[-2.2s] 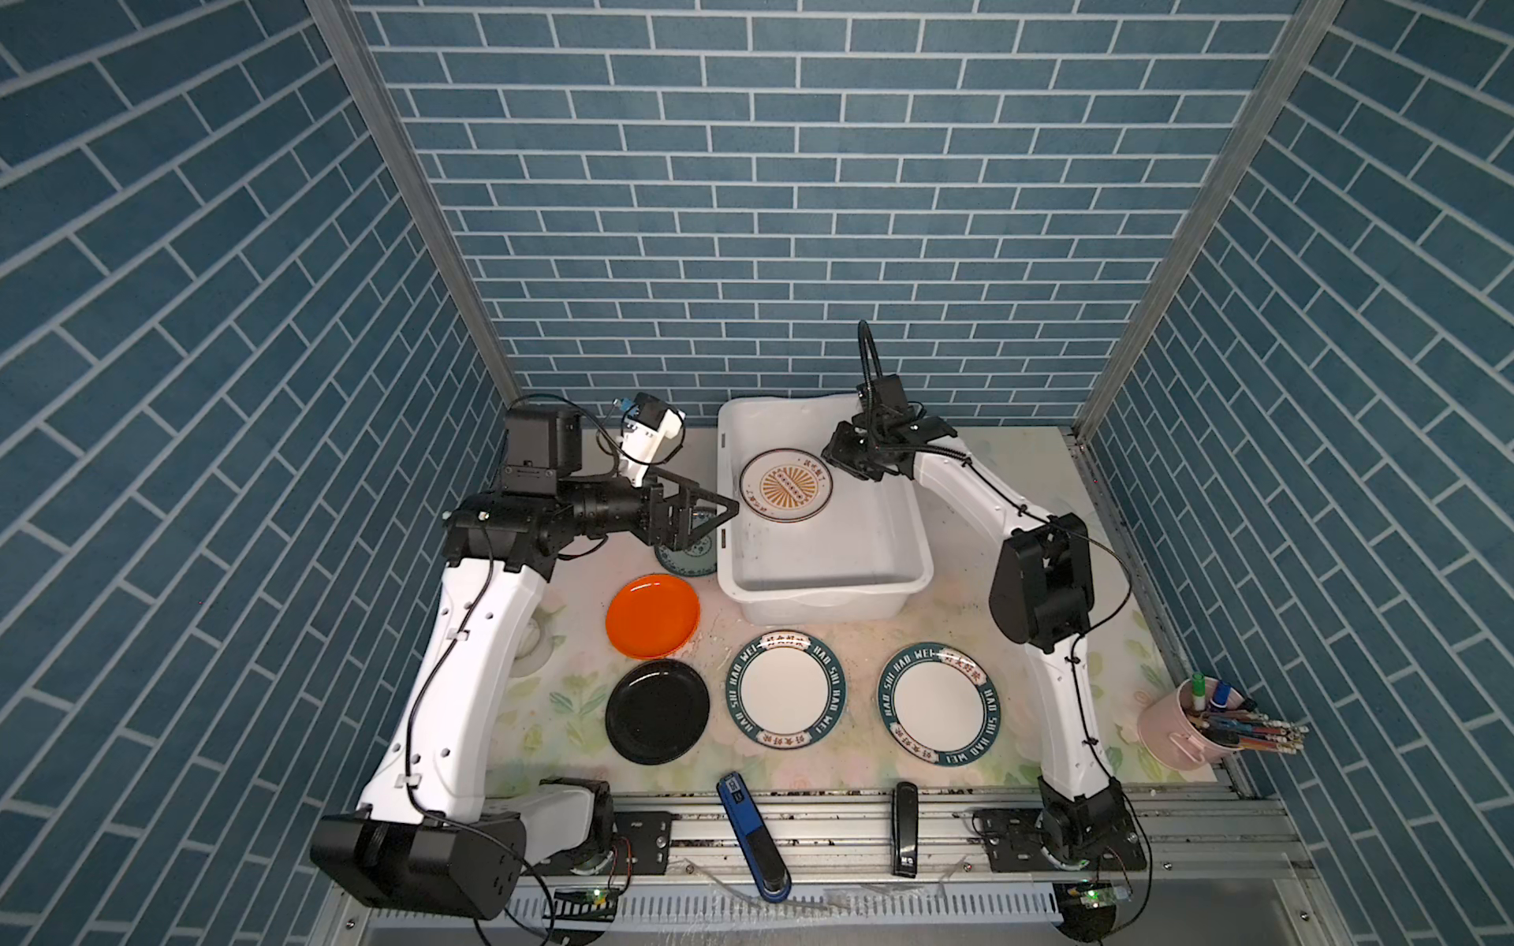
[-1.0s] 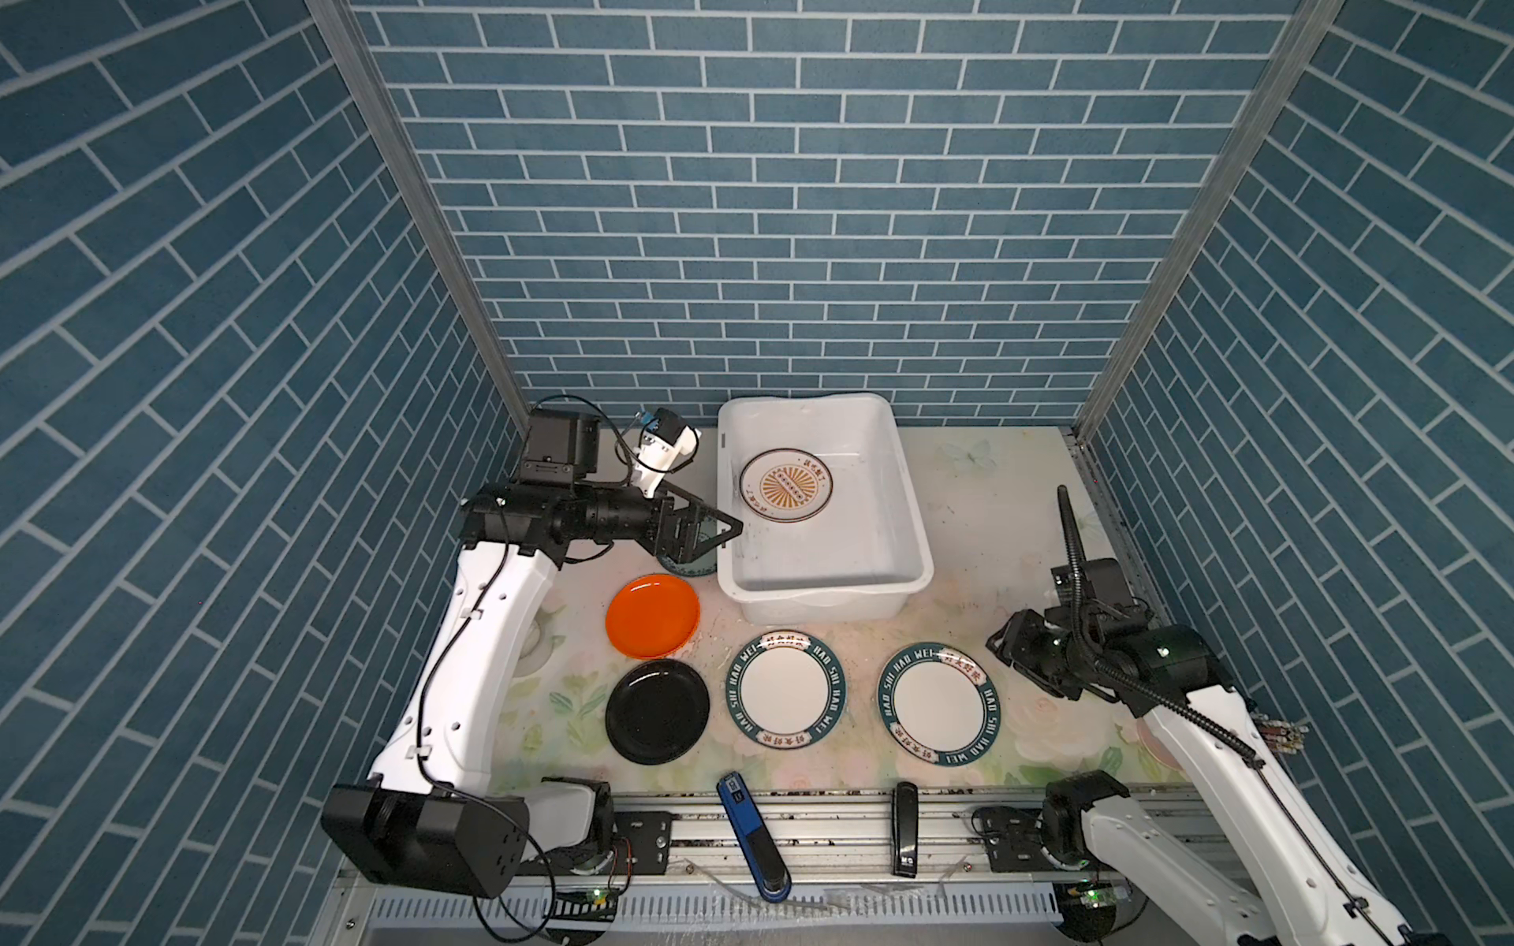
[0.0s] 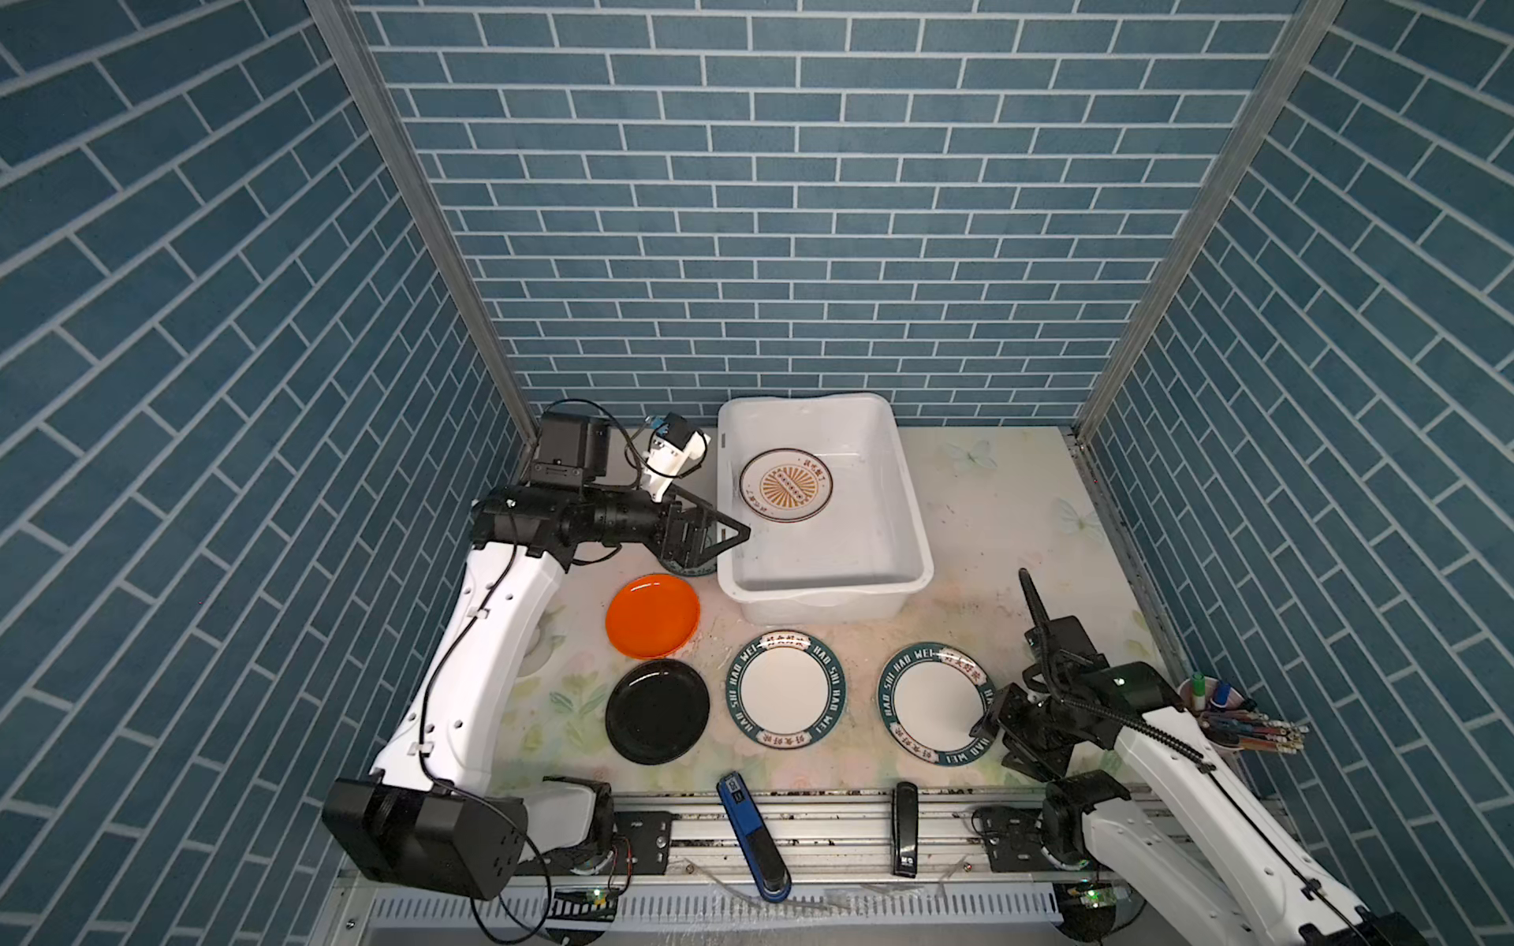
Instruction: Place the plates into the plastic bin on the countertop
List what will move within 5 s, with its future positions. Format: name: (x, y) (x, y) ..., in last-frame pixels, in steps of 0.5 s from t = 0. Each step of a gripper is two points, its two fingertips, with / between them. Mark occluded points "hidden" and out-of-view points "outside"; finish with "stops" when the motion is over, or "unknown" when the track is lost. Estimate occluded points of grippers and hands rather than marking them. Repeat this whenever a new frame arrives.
white plate with green lettered rim: (939, 702) (939, 702) (934, 698) (928, 694) (922, 689) (918, 683) (921, 677) (927, 679) (940, 680) (953, 681) (969, 679)
robot's right gripper: (973, 734)/(1002, 762) (973, 736)/(1002, 761) (969, 729)/(991, 751) (965, 719)/(978, 735) (962, 712)/(970, 724) (963, 711)/(967, 717) (964, 708)/(966, 711) (972, 706)/(973, 708) (985, 707)/(986, 709) (1001, 702)/(1003, 704) (1020, 697)/(1023, 699)

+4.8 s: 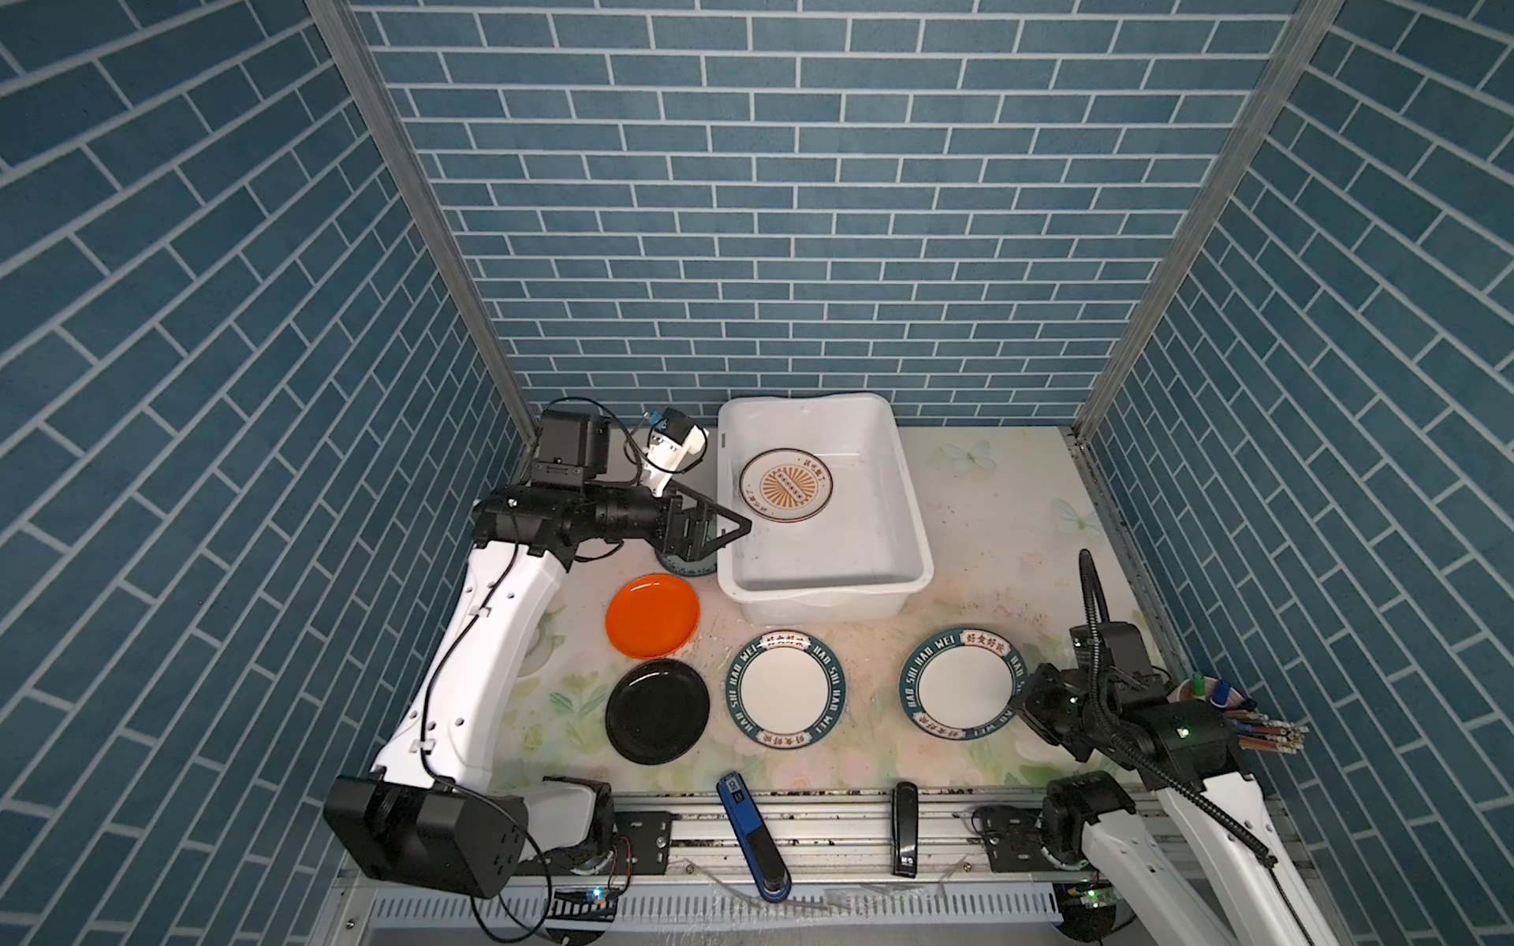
white plate with green lettered rim: (963, 683) (979, 672) (993, 641) (985, 582) (941, 511) (890, 491) (840, 470) (798, 455) (791, 460) stops
robot's right gripper: (1012, 702)/(1014, 704) (1032, 688)/(1034, 689) (1050, 653)/(1053, 655) (1049, 596)/(1051, 598) (995, 497)/(998, 498) (922, 434)/(924, 435) (858, 441)/(860, 442) (834, 457)/(835, 458) (825, 464)/(826, 465) stops

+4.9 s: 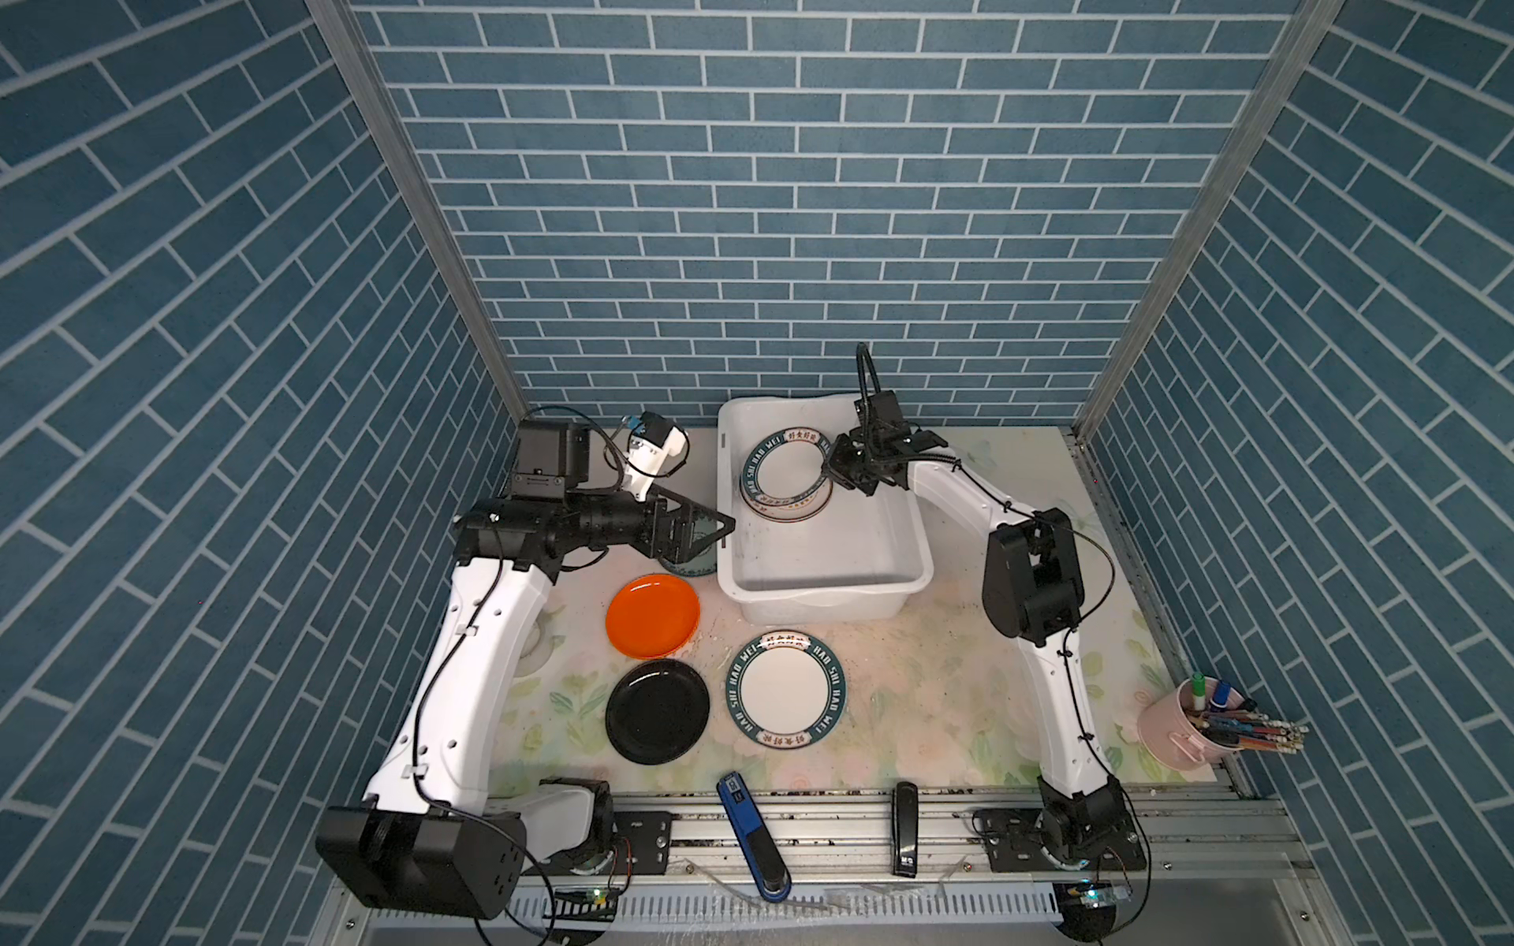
robot's right gripper: (821, 470)/(823, 471) (821, 478)/(822, 479) (821, 480)/(823, 481) (822, 490)/(826, 492) (820, 491)/(828, 498) (820, 492)/(829, 499) (832, 462)/(844, 469) (883, 468)/(896, 474) (934, 574)/(946, 578) (943, 631)/(956, 637) (930, 668)/(944, 678)

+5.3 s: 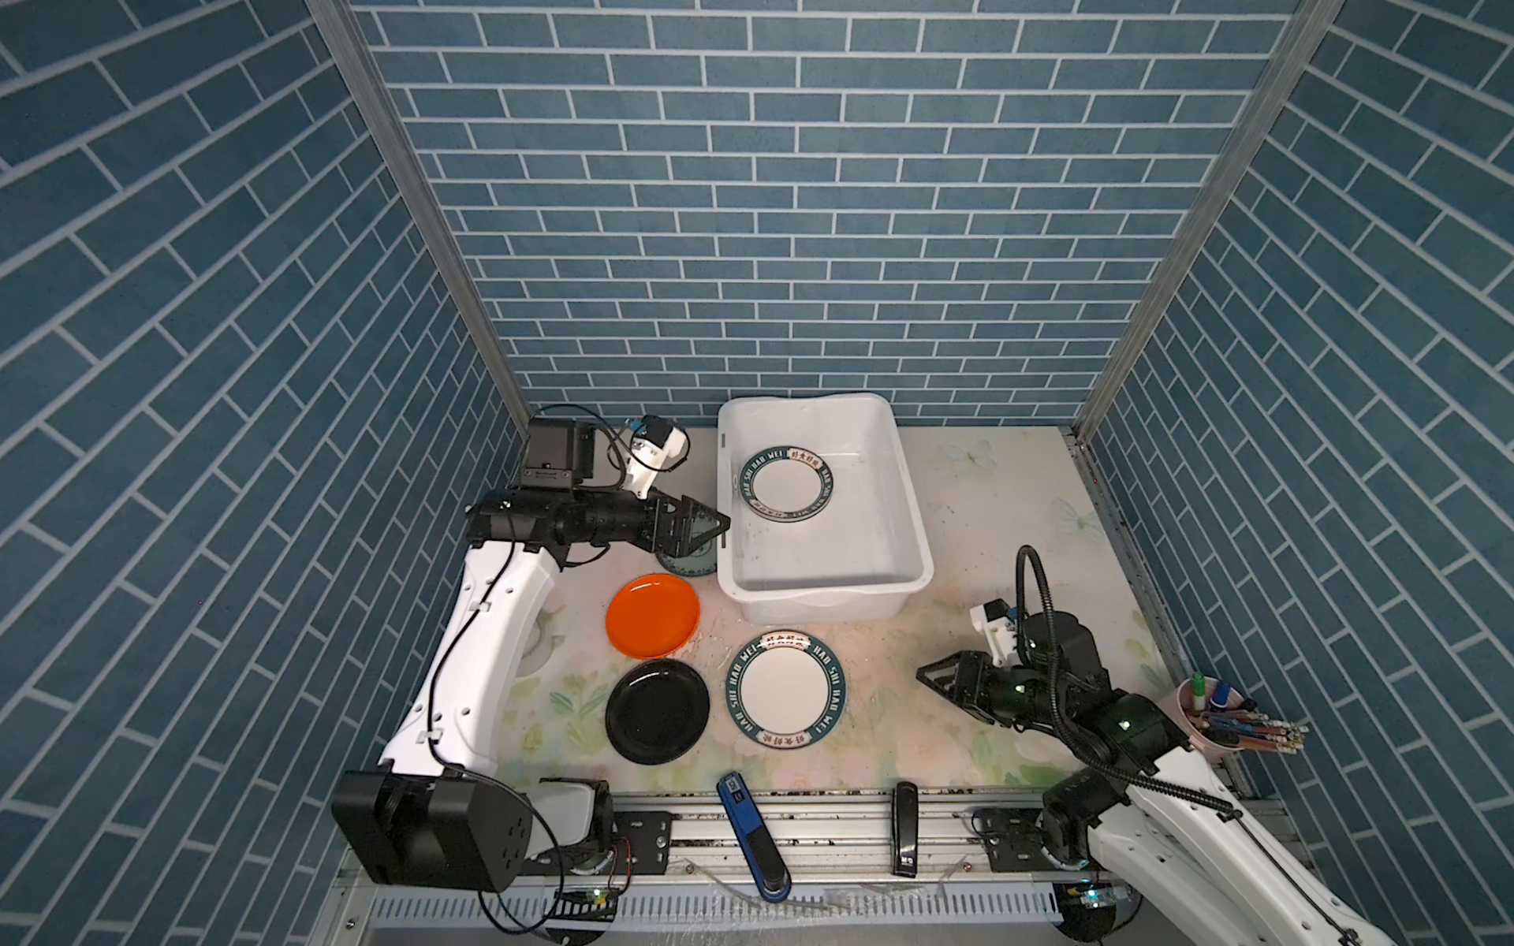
robot's right gripper: (918, 675)/(933, 685) (881, 701)/(898, 707) (866, 706)/(884, 711) (852, 712)/(870, 717) (837, 708)/(854, 713) (827, 705)/(842, 710) (828, 702)/(838, 706) (833, 703)/(838, 705) (835, 701)/(837, 702) (845, 705)/(846, 705) (854, 709)/(856, 710)

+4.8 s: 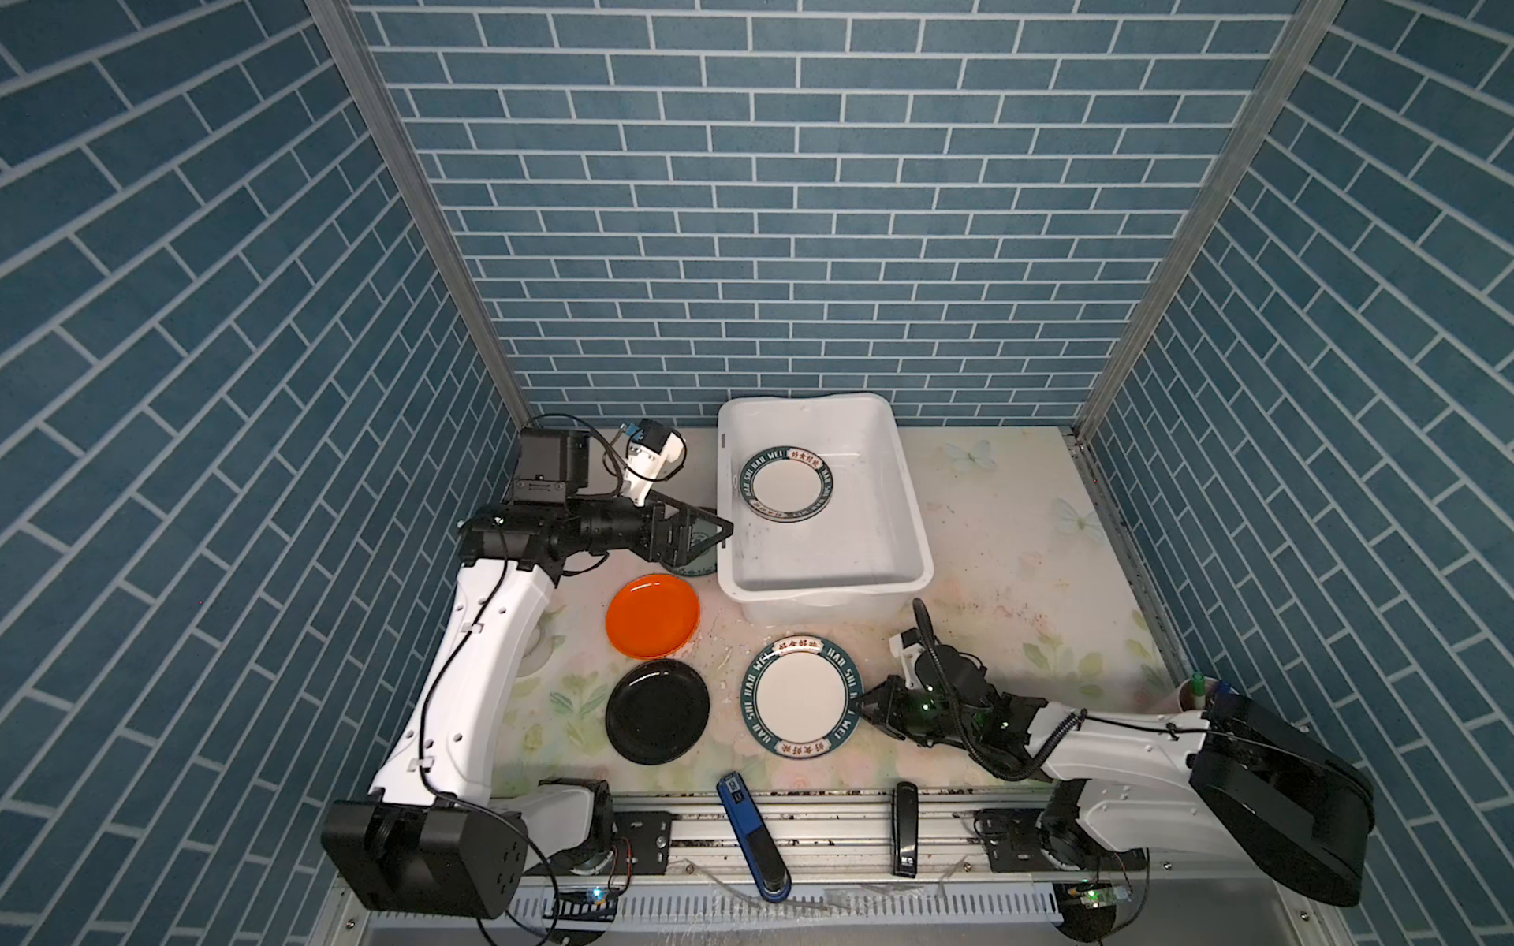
white plate with green lettered rim: (802, 695) (809, 702) (809, 702) (817, 712) (810, 724) (793, 669) (784, 531) (789, 476) stops
robot's left gripper: (692, 511)/(731, 527) (692, 511)/(731, 527) (692, 511)/(731, 527) (693, 509)/(731, 525) (692, 509)/(730, 525) (647, 480)/(690, 492) stops
robot's right gripper: (851, 706)/(853, 707) (858, 713)/(860, 714) (860, 711)/(862, 712) (872, 718)/(873, 719) (869, 719)/(871, 720) (849, 665)/(850, 665) (844, 530)/(845, 531) (836, 473)/(837, 474) stops

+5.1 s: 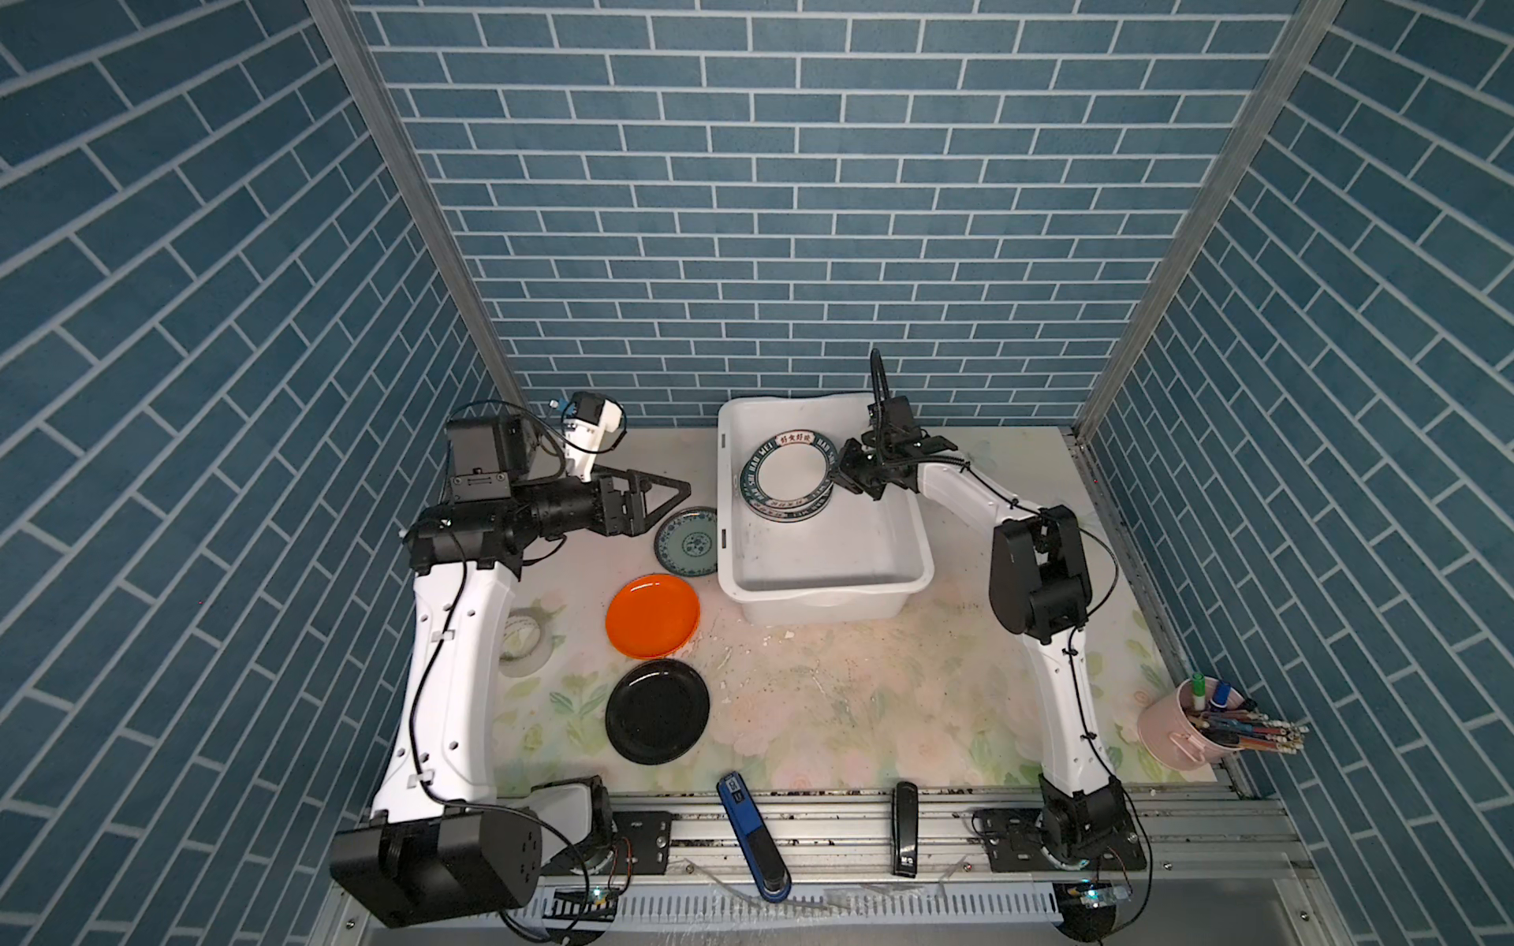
robot's left gripper: (650, 481)/(687, 488) (650, 481)/(687, 488) (650, 481)/(687, 488) (651, 481)/(688, 488) (651, 481)/(688, 489) (650, 482)/(688, 489) (625, 493)/(672, 490) (602, 525)/(644, 505) (609, 528)/(647, 506) (634, 526)/(670, 511) (644, 538)/(674, 525)
robot's right gripper: (826, 475)/(828, 476) (825, 482)/(826, 483) (823, 483)/(827, 486) (820, 481)/(830, 488) (820, 482)/(831, 491) (819, 475)/(830, 484) (827, 440)/(838, 448) (864, 467)/(875, 472) (914, 522)/(925, 527) (925, 544)/(938, 549) (925, 556)/(937, 561)

